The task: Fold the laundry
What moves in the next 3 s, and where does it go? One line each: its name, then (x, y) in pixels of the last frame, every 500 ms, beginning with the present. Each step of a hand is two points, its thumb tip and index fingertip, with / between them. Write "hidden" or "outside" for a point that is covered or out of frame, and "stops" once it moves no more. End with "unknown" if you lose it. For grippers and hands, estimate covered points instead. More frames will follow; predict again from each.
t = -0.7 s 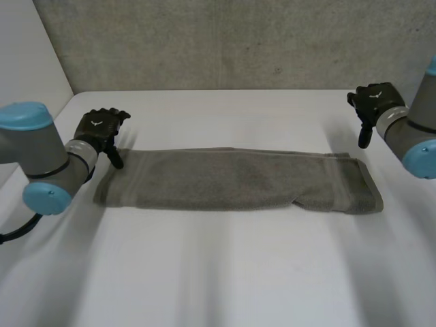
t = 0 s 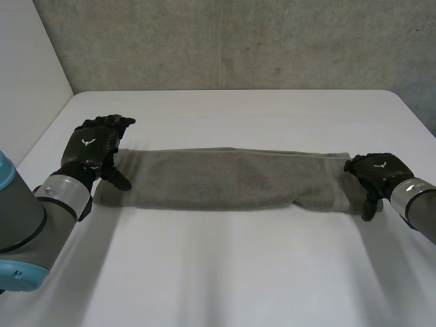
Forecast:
gray towel: (238, 180) (254, 187) (261, 190) (253, 189) (259, 186) (245, 190) (230, 193)
left robot hand: (128, 188)/(134, 121) (128, 191)/(134, 124) (131, 192)/(138, 124) (140, 189)/(149, 121) (159, 185)/(170, 114) (172, 201)/(185, 135) (186, 218)/(199, 156)
right robot hand: (367, 219)/(345, 169) (338, 167)/(317, 127) (312, 153)/(290, 115) (291, 196)/(264, 149) (308, 178)/(297, 158) (284, 196)/(268, 162) (259, 214)/(239, 167)

